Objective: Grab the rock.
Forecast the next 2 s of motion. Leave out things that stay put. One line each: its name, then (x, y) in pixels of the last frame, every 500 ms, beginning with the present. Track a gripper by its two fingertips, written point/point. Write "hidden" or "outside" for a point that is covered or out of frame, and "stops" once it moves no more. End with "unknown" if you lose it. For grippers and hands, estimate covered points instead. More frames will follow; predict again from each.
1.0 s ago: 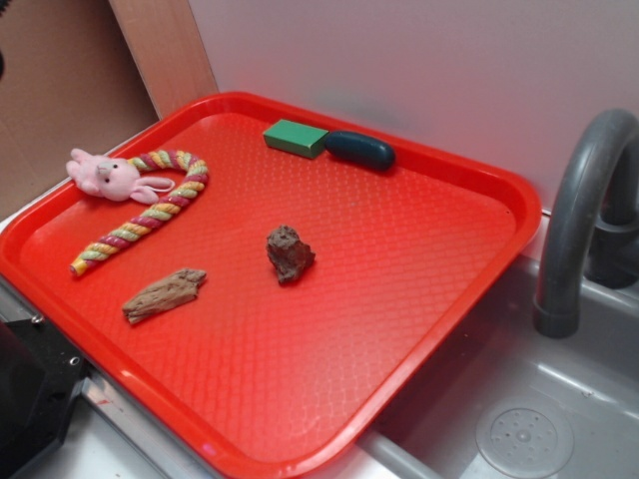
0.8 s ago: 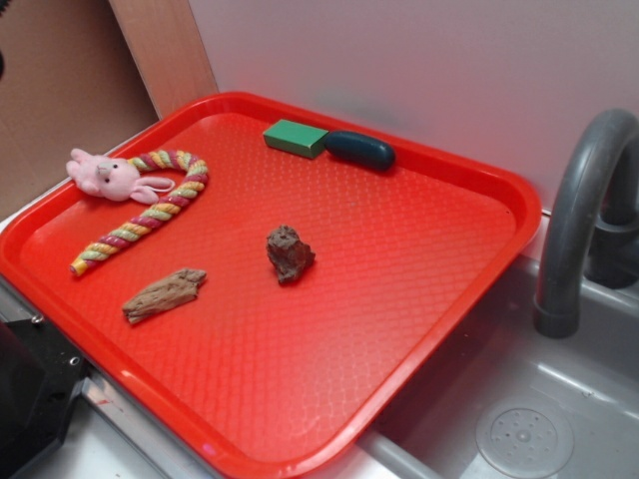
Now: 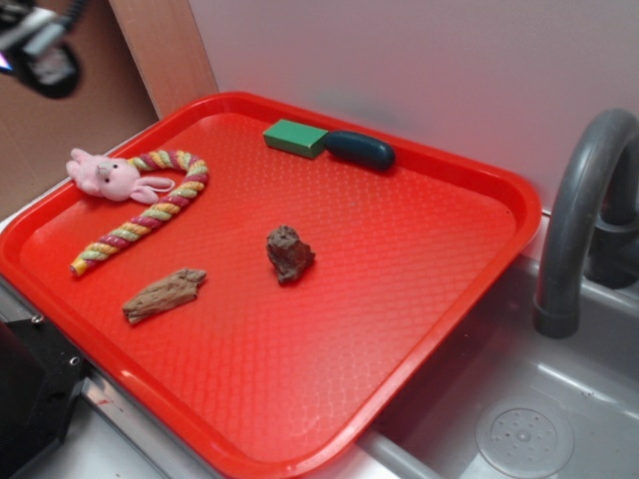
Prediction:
black robot gripper: (5, 72)/(54, 94) (179, 155)/(237, 189) (260, 229)/(316, 278) (270, 241)/(316, 293) (266, 237)/(307, 291)

